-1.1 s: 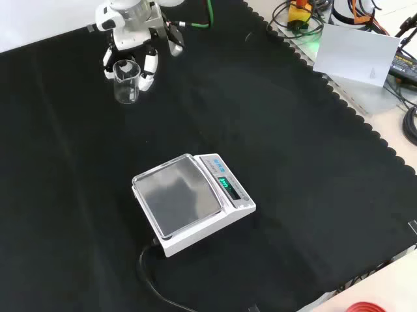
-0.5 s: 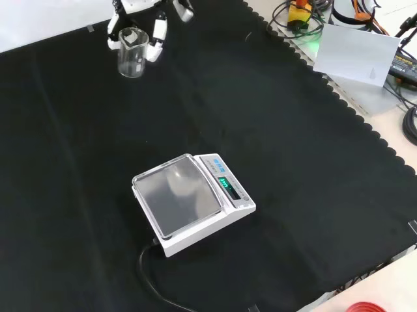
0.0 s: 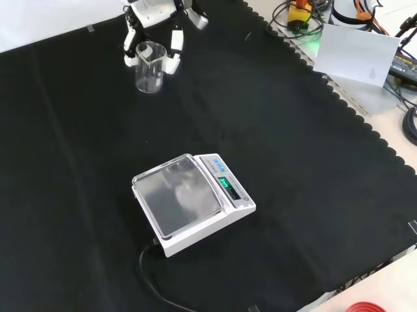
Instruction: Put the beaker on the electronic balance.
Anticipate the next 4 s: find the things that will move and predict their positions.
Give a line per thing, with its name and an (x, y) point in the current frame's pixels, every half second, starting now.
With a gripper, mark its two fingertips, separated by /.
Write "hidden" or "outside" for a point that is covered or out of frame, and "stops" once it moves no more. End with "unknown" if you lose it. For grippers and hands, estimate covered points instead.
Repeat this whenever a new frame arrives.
clear glass beaker: (150, 68) (155, 75) (163, 94) (172, 117) (177, 130) (174, 134) (177, 142) (184, 151) (186, 164)
robot gripper: (132, 62)/(168, 70) (136, 70)/(174, 76) (143, 91)/(182, 94) (152, 116)/(191, 116) (156, 130)/(196, 128) (153, 134)/(193, 133) (157, 143)/(195, 139) (166, 154)/(202, 145) (168, 168)/(204, 157)

